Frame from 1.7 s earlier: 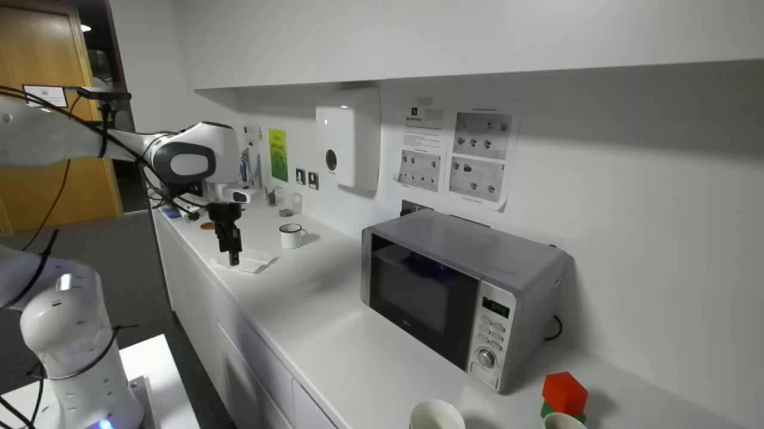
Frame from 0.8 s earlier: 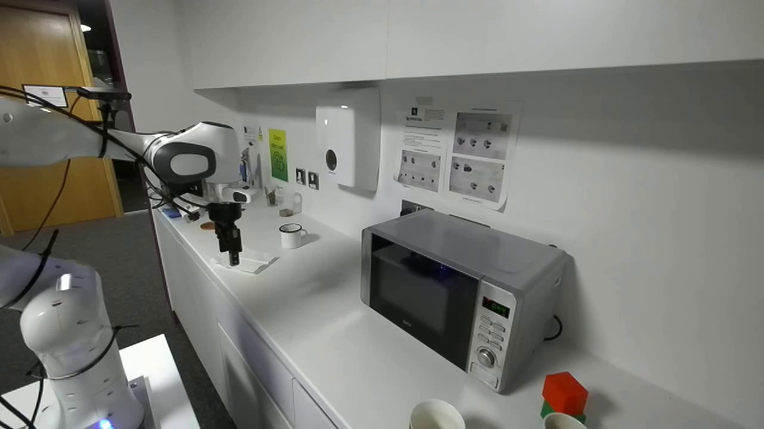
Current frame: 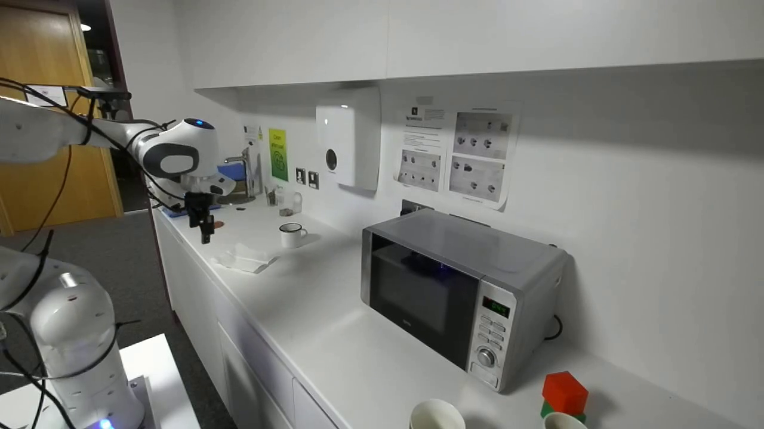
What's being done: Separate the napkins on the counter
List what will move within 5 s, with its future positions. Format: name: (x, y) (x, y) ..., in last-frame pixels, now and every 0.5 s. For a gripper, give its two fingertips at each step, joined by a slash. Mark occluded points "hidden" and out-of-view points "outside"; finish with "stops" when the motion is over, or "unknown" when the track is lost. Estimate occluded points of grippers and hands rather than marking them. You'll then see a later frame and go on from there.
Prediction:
gripper: (208, 244)/(197, 229) (197, 235)/(183, 225) (213, 239)/(194, 236) (215, 243)/(198, 240) (220, 247)/(204, 247) (227, 249)/(212, 251) (233, 245)/(218, 250) (236, 245)/(222, 249) (236, 245)/(222, 250) (240, 245)/(226, 251) (241, 244)/(229, 252)

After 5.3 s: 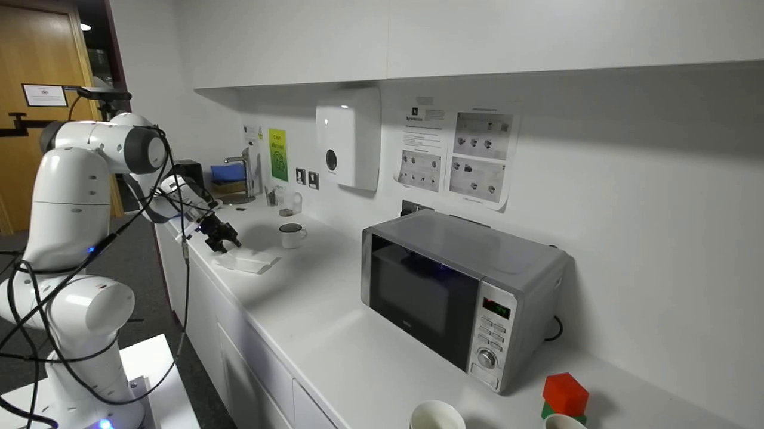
white paper napkin: (246, 259) (252, 260) (254, 261) (251, 247) (245, 224) (248, 202) (267, 204) (282, 216) (288, 237) (290, 258) (290, 268)
gripper: (240, 247)/(229, 255) (239, 253)/(236, 255) (239, 255)/(239, 256) (241, 246)/(241, 246) (238, 203)/(238, 204) (236, 181)/(236, 181) (256, 183)/(256, 183) (271, 194)/(271, 194) (279, 216)/(279, 217) (281, 233)/(281, 233) (282, 245)/(282, 246)

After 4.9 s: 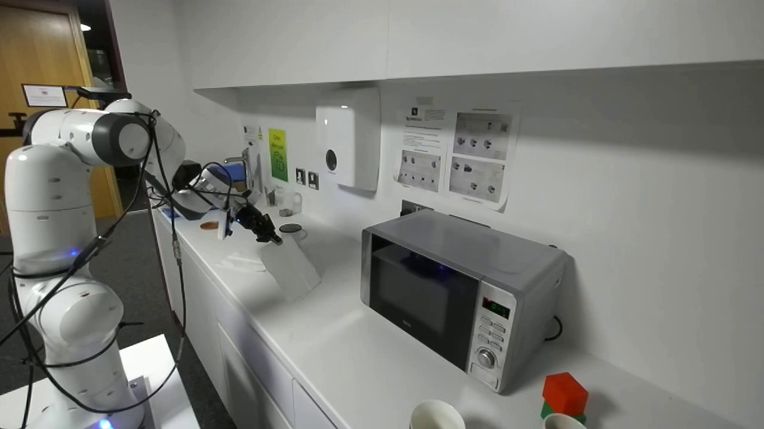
white paper napkin: (289, 267) (291, 272) (292, 273) (289, 273) (285, 273) (282, 273) (279, 274) (281, 274) (289, 279) stops
gripper: (282, 243)/(282, 243) (282, 250)/(282, 250) (282, 250)/(281, 251) (281, 245)/(278, 254) (278, 239)/(272, 255) (276, 241)/(270, 255) (275, 245)/(266, 257) (277, 247)/(268, 259) (285, 252)/(276, 264) (287, 266)/(273, 271) (278, 270)/(261, 271)

